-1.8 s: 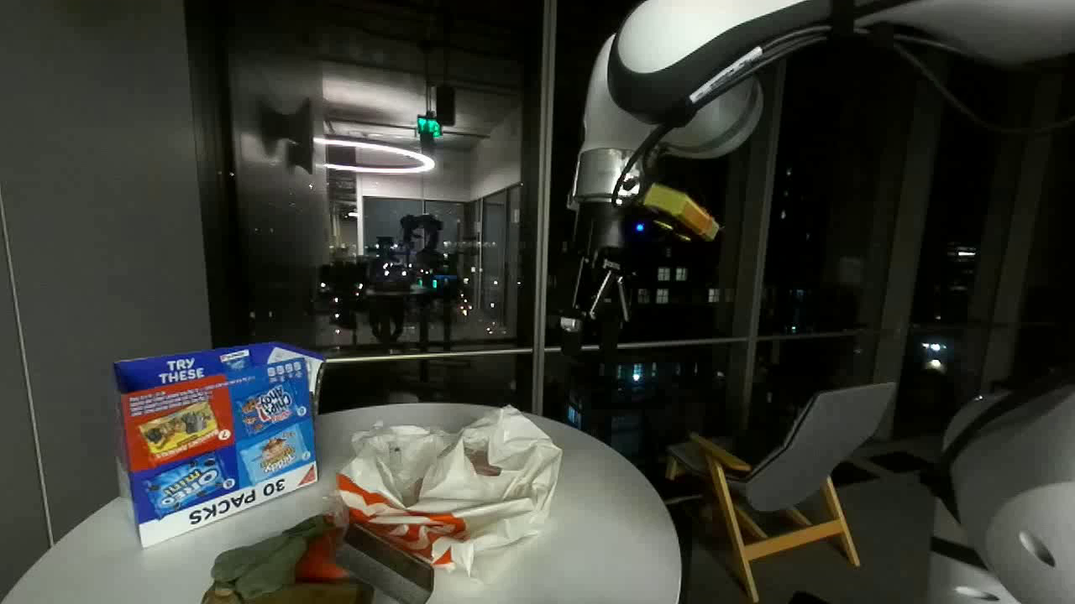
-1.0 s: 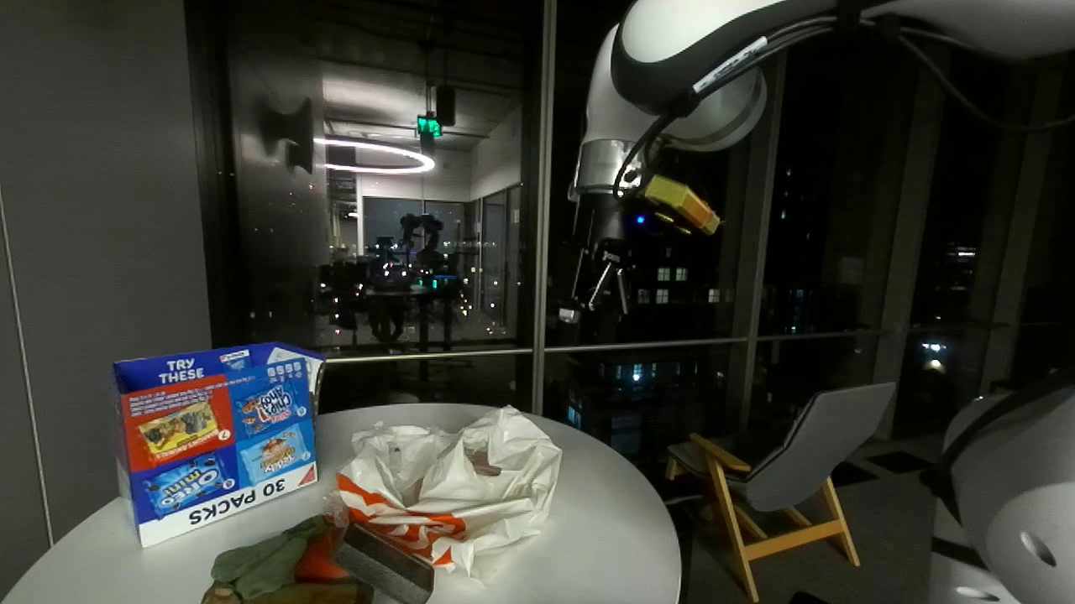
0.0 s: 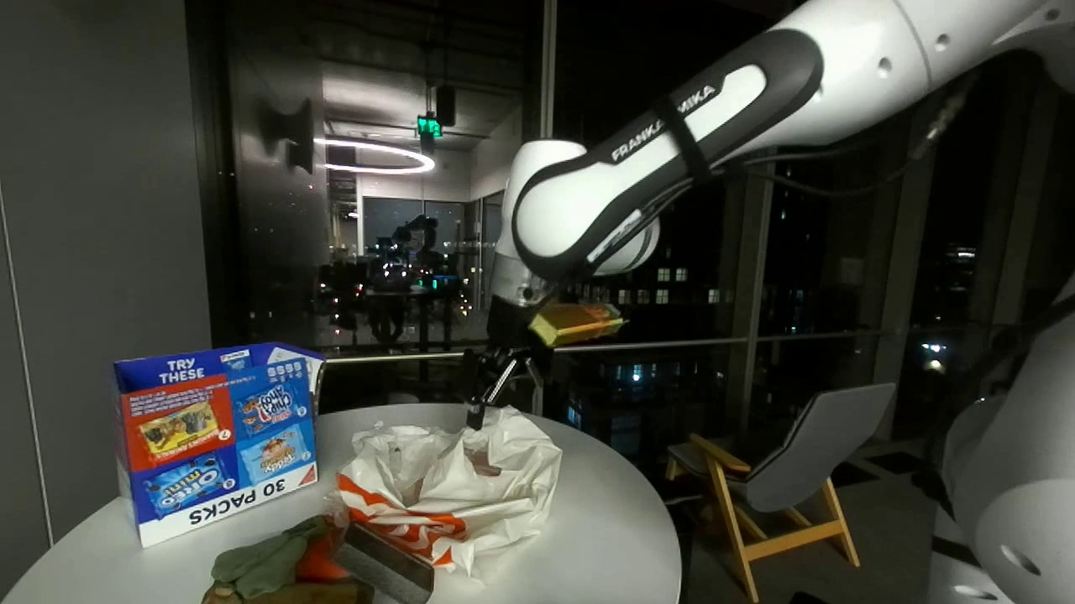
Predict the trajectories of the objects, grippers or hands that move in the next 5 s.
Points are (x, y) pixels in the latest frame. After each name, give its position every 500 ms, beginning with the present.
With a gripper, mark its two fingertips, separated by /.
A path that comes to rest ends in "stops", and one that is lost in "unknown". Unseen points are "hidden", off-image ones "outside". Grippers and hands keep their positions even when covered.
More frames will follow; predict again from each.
white and orange plastic bag: (454, 488) (454, 488) (454, 488) (452, 490) (452, 491) (454, 490) (460, 489) (479, 498) (495, 508) stops
gripper: (522, 407)/(477, 425) (507, 409)/(463, 436) (484, 429)/(440, 457) (481, 428)/(438, 455) (473, 433)/(448, 448) (457, 436)/(456, 437) (487, 422)/(486, 422) (522, 430)/(520, 431) (534, 433)/(502, 436) (483, 427)/(431, 430) (486, 436)/(436, 438)

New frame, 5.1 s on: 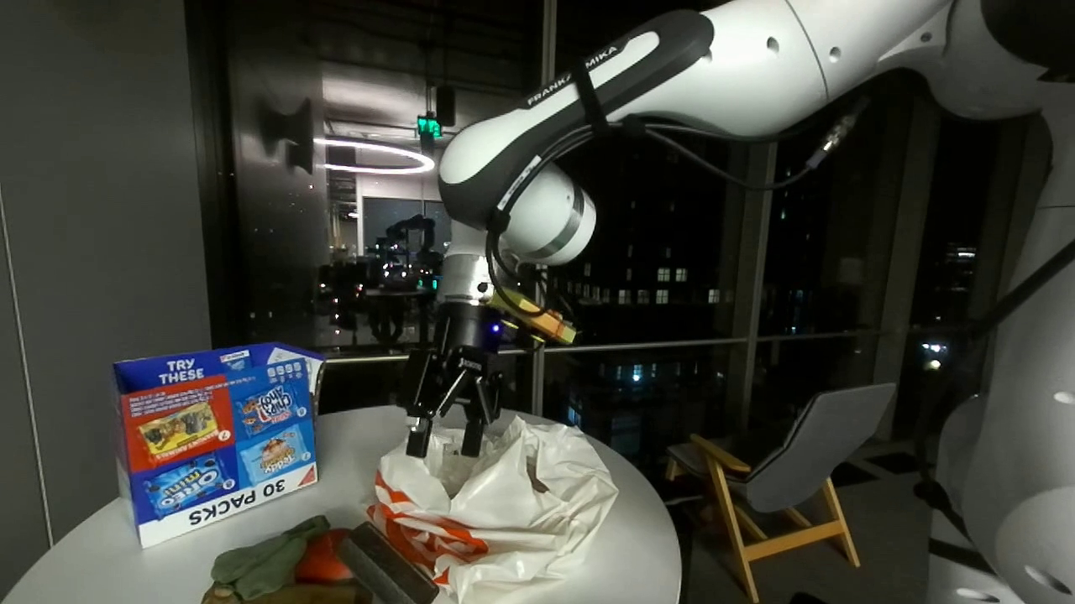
dark grey rectangular block: (390, 567) (390, 567) (390, 567) (390, 567) (390, 567) (390, 567) (393, 563) (359, 516) (400, 459) (438, 420) (454, 466)
gripper: (471, 454)/(422, 456) (405, 561)/(364, 592) (391, 572)/outside (384, 529)/(361, 586) (397, 536)/(374, 597) (399, 532)/(377, 588) (393, 548)/(378, 584) (364, 488)/(341, 517) (414, 384)/(395, 408) (443, 402)/(425, 425) (464, 422)/(446, 447)

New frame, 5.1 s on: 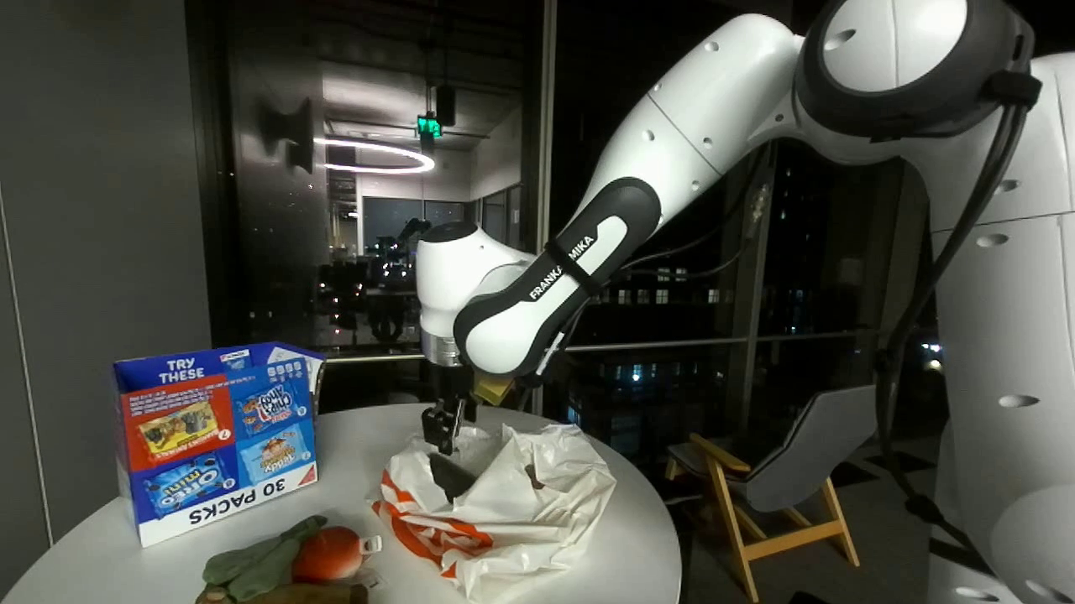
brown plush animal: (284, 597) (284, 597) (284, 597) (284, 597) (284, 597) (287, 596) (292, 594) (288, 568) (307, 475) (373, 404) (408, 437)
red plush radish with green leaves: (287, 557) (287, 557) (287, 557) (287, 557) (287, 557) (289, 554) (292, 549) (300, 543) (307, 536) (301, 528) (301, 528)
gripper: (468, 420)/(446, 449) (423, 430)/(388, 463) (338, 484)/(293, 522) (346, 505)/(303, 545) (319, 582)/outside (326, 596)/outside (326, 598)/outside (312, 602)/outside (313, 455)/(309, 458) (402, 388)/(399, 391) (456, 429)/(453, 433)

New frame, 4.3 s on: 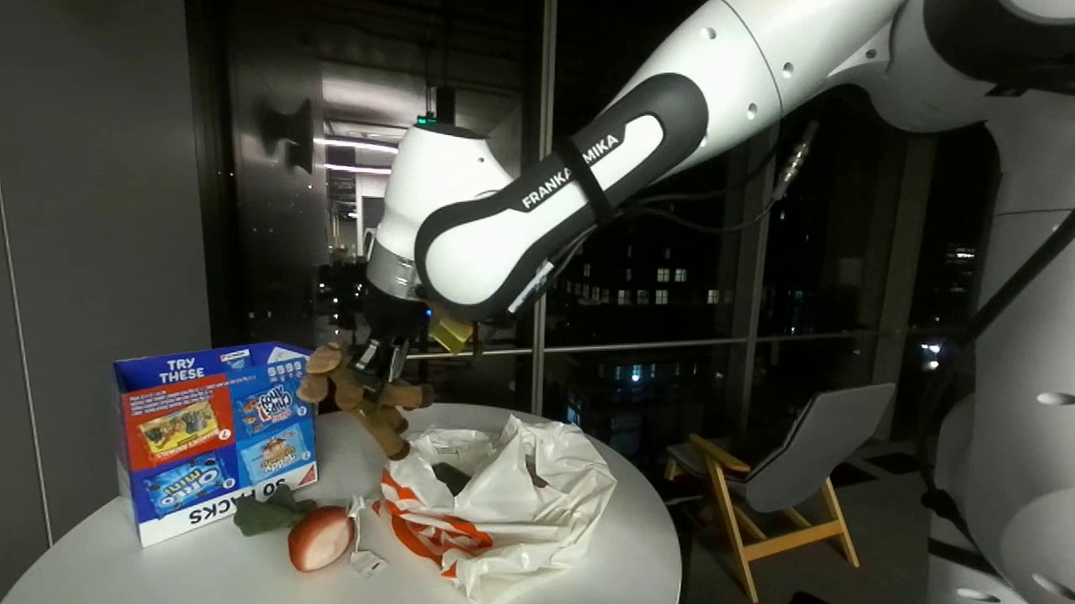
brown plush animal: (361, 393) (396, 426) (432, 460) (460, 487) stops
red plush radish with green leaves: (301, 528) (301, 528) (301, 528) (301, 528) (301, 528) (301, 528) (301, 528) (301, 528) (300, 527) (295, 517) (316, 482)
gripper: (374, 395)/(371, 397) (443, 410)/(440, 414) (473, 465)/(470, 469) (478, 460)/(455, 489) (388, 438)/(347, 486) (338, 506)/(304, 563) (343, 511)/(311, 569) (349, 500)/(328, 557) (337, 508)/(318, 559) (322, 518)/(314, 539) (335, 480)/(330, 490)

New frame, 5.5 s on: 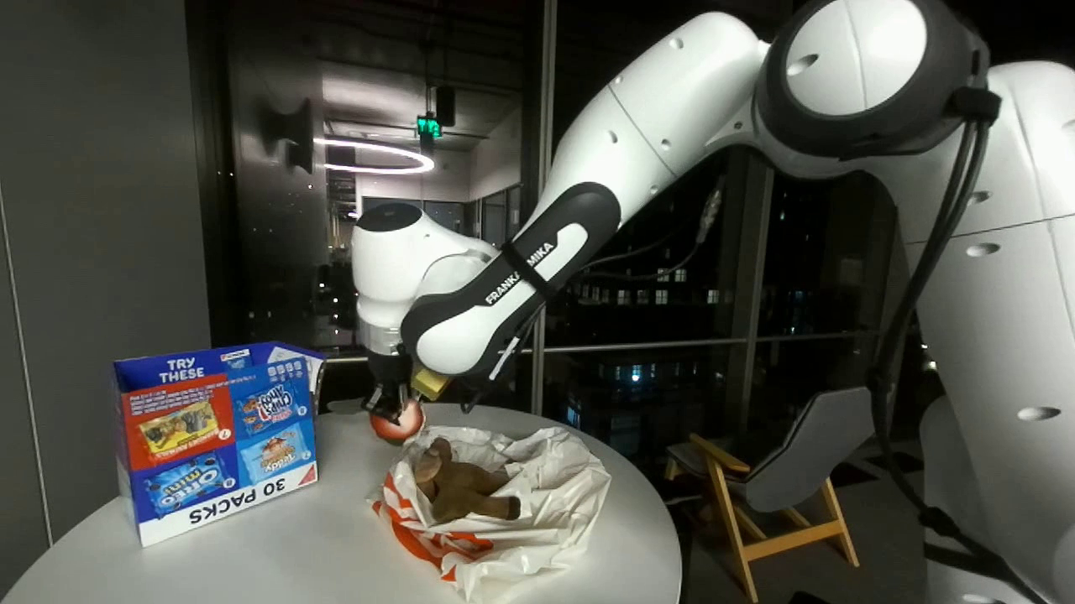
white and orange plastic bag: (494, 512) (493, 512) (492, 513) (489, 513) (468, 514) (454, 515) stops
brown plush animal: (462, 487) (463, 488) (464, 489) (463, 490) (436, 491) (418, 492) stops
red plush radish with green leaves: (391, 416) (431, 433) (472, 450) (507, 466) (480, 467) (461, 468) stops
gripper: (401, 412)/(395, 421) (476, 410)/(469, 418) (502, 456)/(496, 465) (516, 463)/(511, 472) (476, 465)/(461, 482) (473, 423)/(436, 454) (464, 425)/(424, 456) (461, 447)/(426, 483) (450, 461)/(427, 506) (444, 480)/(425, 529) (448, 510)/(436, 548)

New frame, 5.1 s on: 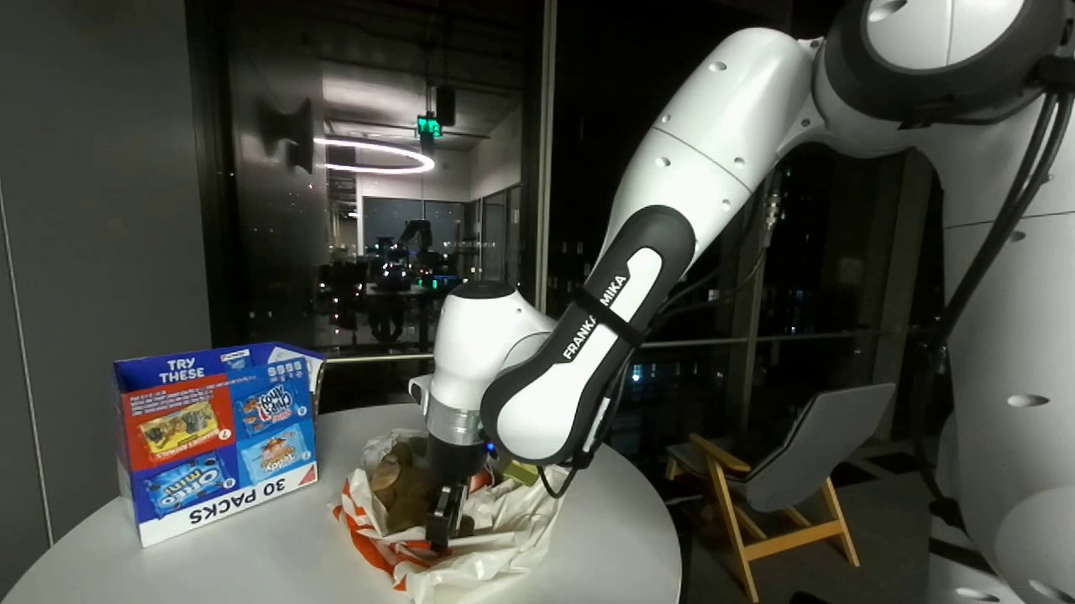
brown plush animal: (418, 492) (417, 492) (419, 481) (421, 469) (415, 483) (413, 494) stops
gripper: (448, 518)/(438, 548) (443, 525)/(440, 533) (444, 481)/(442, 489) (447, 470)/(445, 479) (446, 498)/(444, 507) (446, 481)/(436, 510) (451, 477)/(434, 522) (449, 495)/(434, 534) (441, 517)/(437, 529) (445, 513)/(438, 534) (458, 488)/(448, 536)

